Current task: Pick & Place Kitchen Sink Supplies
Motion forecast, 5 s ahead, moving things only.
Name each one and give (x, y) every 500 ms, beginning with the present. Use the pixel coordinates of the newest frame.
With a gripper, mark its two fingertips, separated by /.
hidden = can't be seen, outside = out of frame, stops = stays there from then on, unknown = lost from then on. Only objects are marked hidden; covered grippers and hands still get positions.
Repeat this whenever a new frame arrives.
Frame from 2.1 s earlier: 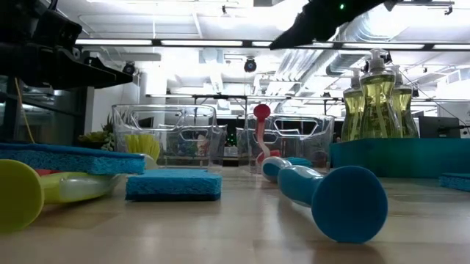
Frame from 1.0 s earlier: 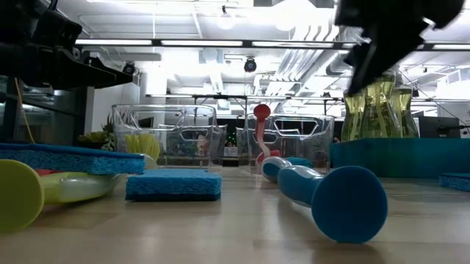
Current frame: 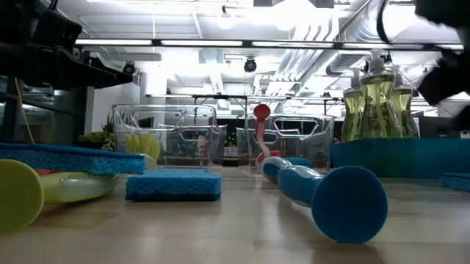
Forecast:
blue sponge: (463, 182) (463, 182) (464, 182) (465, 182) (465, 182) (465, 182) (465, 182) (465, 182) (463, 181) (460, 180) (440, 158)
robot's right gripper: outside outside outside outside outside outside outside outside outside outside (452, 176)/(445, 175)

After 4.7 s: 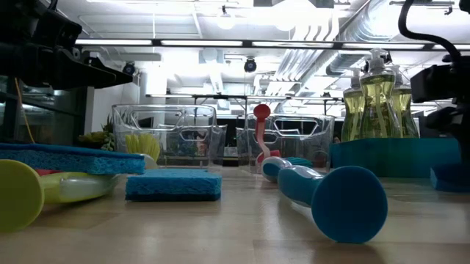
blue sponge: (459, 179) (427, 144) (380, 103) (333, 62) (316, 45) (312, 38) (305, 34) (291, 28) (275, 30) (259, 36) (245, 41)
robot's left gripper: (131, 74)/(113, 74) (131, 74)/(113, 73) (131, 74)/(113, 74) (131, 74)/(113, 74) (131, 74)/(114, 73) (131, 74)/(115, 73) (133, 41)/(123, 37) (135, 36)/(122, 29) (156, 29)/(146, 23) (199, 22)/(194, 20) (220, 24)/(220, 22)
robot's right gripper: outside (422, 157)/(416, 158) (346, 98)/(342, 102) (315, 60)/(313, 64) (306, 46)/(304, 49) (302, 33)/(300, 37) (295, 34)/(295, 38) (283, 28)/(283, 32) (265, 29)/(266, 32) (256, 34)/(258, 35) (228, 42)/(231, 42)

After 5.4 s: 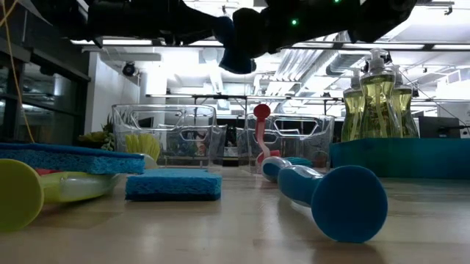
blue sponge: (234, 45) (232, 44) (230, 44) (230, 44) (230, 45) (230, 50) (218, 63) (194, 102) (184, 112) (181, 133) (185, 142)
robot's left gripper: (220, 20)/(222, 11) (220, 16)/(223, 5) (232, 16)/(236, 5) (232, 17)/(235, 11) (233, 14)/(234, 14) (233, 18)/(233, 17) (223, 30)/(224, 30) (205, 77)/(204, 78) (195, 90)/(194, 91) (194, 92)/(190, 94) (197, 86)/(191, 89)
robot's right gripper: (224, 44)/(227, 44) (220, 38)/(223, 38) (221, 43)/(224, 43) (221, 43)/(223, 43) (221, 43)/(224, 43) (217, 46)/(226, 46) (224, 50)/(236, 51) (230, 55)/(241, 57) (229, 54)/(239, 57) (229, 53)/(239, 55) (229, 46)/(239, 51)

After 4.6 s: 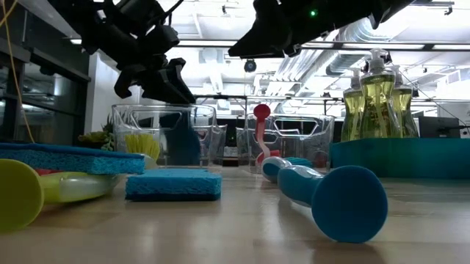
blue sponge: (181, 138) (186, 144) (191, 149) (191, 155) (185, 161) (181, 164) stops
blue dish brush: (316, 191) (316, 191) (316, 191) (316, 191) (316, 191) (316, 191) (316, 191) (316, 191) (316, 191) (315, 190) (300, 179)
robot's left gripper: (195, 91)/(190, 94) (200, 77)/(194, 79) (188, 42)/(181, 43) (170, 21)/(159, 23) (143, 10)/(129, 13) (139, 0)/(125, 2) (142, 2)/(130, 4) (141, 5)/(129, 7) stops
robot's right gripper: (229, 53)/(239, 55) (234, 44)/(242, 51) (271, 57)/(275, 77) (315, 114)/(328, 133) (324, 120)/(310, 135) (313, 119)/(280, 105) (302, 137)/(269, 128) (304, 165)/(268, 155) (304, 183)/(268, 174) (300, 200)/(276, 195) (299, 201)/(291, 199)

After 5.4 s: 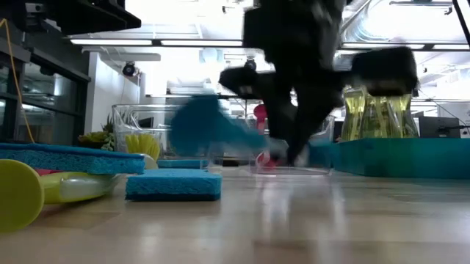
blue dish brush: (246, 137) (224, 74) (256, 59) (265, 65) (269, 68) (263, 70) (253, 72) (254, 69) (261, 69) (267, 87) (269, 104)
robot's right gripper: (285, 165)/(278, 164) (258, 92)/(255, 92) (279, 66)/(278, 66) (283, 72)/(281, 72) (289, 73)/(286, 73) (292, 80)/(288, 80) (270, 81)/(267, 81) (263, 92)/(260, 93) (263, 81)/(261, 81) (263, 96)/(261, 95) (267, 111)/(265, 109)

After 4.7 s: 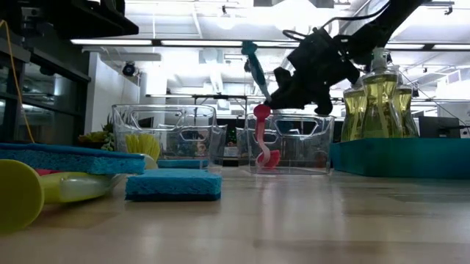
blue dish brush: (269, 94) (270, 111) (271, 128) (272, 142) (272, 142) (272, 142) (272, 142) (279, 134) (287, 135) (296, 140) (301, 142)
clear plastic bin: (286, 144) (286, 144) (286, 144) (286, 144) (286, 144) (286, 144) (288, 144) (289, 144) (293, 144) (299, 145) (303, 145)
red dish brush: (265, 138) (265, 138) (264, 138) (264, 139) (264, 139) (264, 139) (265, 139) (265, 139) (270, 139) (275, 139) (278, 139)
robot's right gripper: (266, 105)/(264, 104) (268, 113)/(266, 111) (270, 117)/(267, 113) (265, 96)/(261, 91) (256, 91)/(253, 87) (235, 112)/(231, 107) (231, 126)/(229, 121) (238, 102)/(237, 101) (254, 93)/(252, 92) (267, 109)/(264, 108) (279, 118)/(272, 115)

